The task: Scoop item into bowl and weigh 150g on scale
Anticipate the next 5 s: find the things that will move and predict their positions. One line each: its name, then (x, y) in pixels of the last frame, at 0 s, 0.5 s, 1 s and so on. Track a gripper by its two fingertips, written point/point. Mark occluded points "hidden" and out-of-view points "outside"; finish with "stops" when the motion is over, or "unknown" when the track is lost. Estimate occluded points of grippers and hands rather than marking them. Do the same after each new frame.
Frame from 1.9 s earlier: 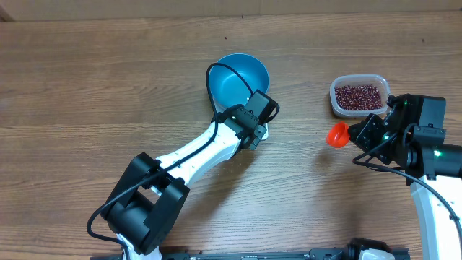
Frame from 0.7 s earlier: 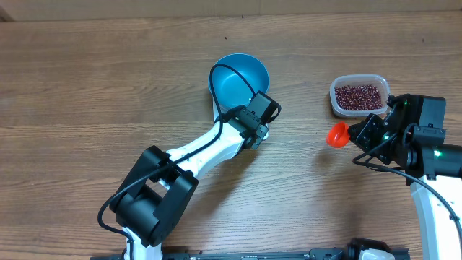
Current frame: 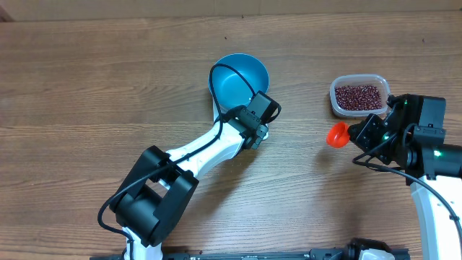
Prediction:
robot's left gripper: (247, 125)/(247, 125) (246, 126)/(246, 126) (246, 125)/(246, 125) (245, 127)/(245, 127) (246, 125)/(246, 125) (246, 125)/(246, 125) (241, 128)/(241, 128) (247, 131)/(247, 131) (218, 118)/(252, 134) (210, 117)/(245, 129) (196, 116)/(232, 128)

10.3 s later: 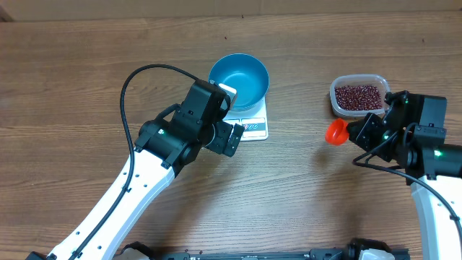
orange measuring scoop: (339, 131) (340, 120) (352, 109) (360, 100) (362, 98) (367, 98) (369, 99) (366, 100) (363, 100) (362, 99) (359, 99)
robot's right gripper: (349, 127)/(349, 127) (351, 115)/(351, 115) (359, 108)/(359, 108) (371, 88)/(371, 88) (372, 89)/(372, 89) (378, 85)/(378, 85) (372, 90)/(372, 90) (365, 95)/(365, 95) (359, 95)/(359, 95) (363, 96)/(363, 96) (357, 96)/(357, 96)

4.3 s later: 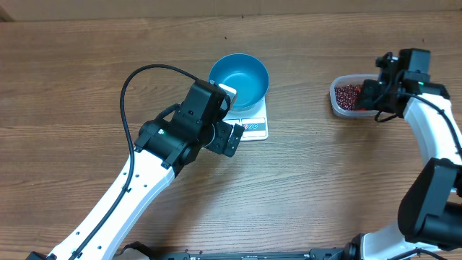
orange measuring scoop: (362, 99) (360, 99) (358, 99) (356, 100) (356, 99) (359, 99) (362, 98) (367, 96) (373, 94) (372, 87) (348, 82)
robot's right gripper: (360, 95)/(360, 95) (360, 96)/(360, 96) (356, 95)/(356, 95) (359, 96)/(359, 96) (361, 97)/(361, 97) (367, 98)/(367, 98) (368, 97)/(368, 97) (368, 97)/(368, 97) (384, 94)/(384, 94) (385, 89)/(385, 89) (363, 83)/(363, 83)

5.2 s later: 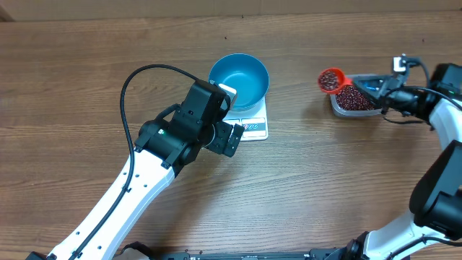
orange measuring scoop: (334, 81) (308, 78) (283, 75) (261, 73) (254, 73) (249, 72) (247, 68) (265, 61) (340, 48) (373, 91) (373, 91)
robot's right gripper: (349, 80)/(349, 80) (317, 72)/(317, 72) (290, 66)/(290, 66) (275, 65)/(275, 65) (262, 68)/(262, 68) (261, 68)/(261, 68) (259, 66)/(259, 66) (271, 60)/(271, 60) (365, 48)/(365, 48) (380, 90)/(380, 90) (380, 90)/(380, 90)

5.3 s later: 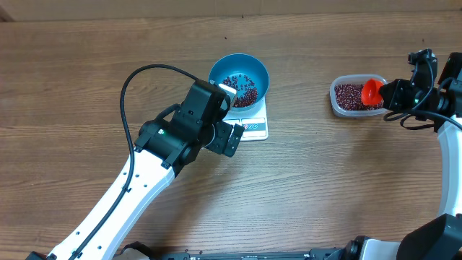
orange measuring scoop: (373, 92) (373, 92) (374, 93) (377, 93) (380, 94) (377, 96) (368, 97) (373, 97) (371, 97) (365, 98) (360, 99)
robot's right gripper: (380, 91)/(380, 91) (380, 91)/(380, 91) (380, 91)/(380, 91) (382, 92)/(382, 92) (389, 89)/(389, 89) (382, 94)/(382, 94) (370, 93)/(370, 93) (377, 93)/(377, 93) (374, 94)/(374, 94) (362, 96)/(362, 96) (357, 94)/(357, 94)

